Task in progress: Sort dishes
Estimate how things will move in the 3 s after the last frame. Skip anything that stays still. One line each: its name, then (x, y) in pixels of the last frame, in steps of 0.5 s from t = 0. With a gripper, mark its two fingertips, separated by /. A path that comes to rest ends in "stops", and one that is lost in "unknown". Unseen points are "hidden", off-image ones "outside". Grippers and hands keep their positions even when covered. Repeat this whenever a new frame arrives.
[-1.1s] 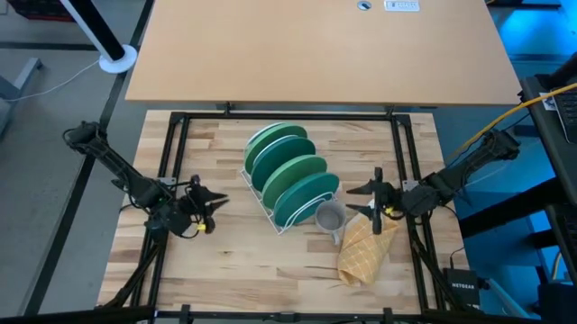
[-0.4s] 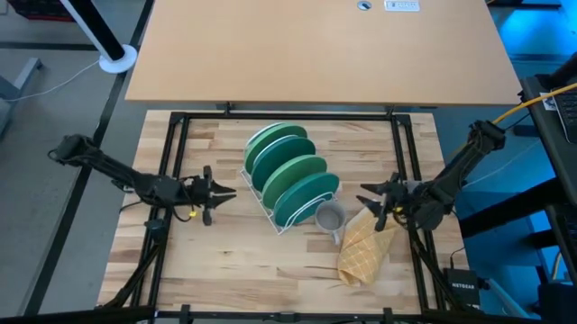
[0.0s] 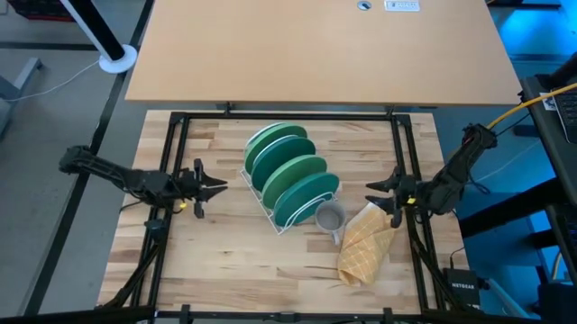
robot's left gripper: (228, 185)/(228, 188) (222, 173)/(223, 176) (222, 172)/(223, 176) (222, 177)/(223, 180) stops
robot's right gripper: (365, 197)/(366, 187) (370, 216)/(367, 205) (373, 237)/(365, 226) (372, 231)/(363, 222) (378, 220)/(369, 211) (373, 208)/(366, 198) (360, 193)/(359, 184)

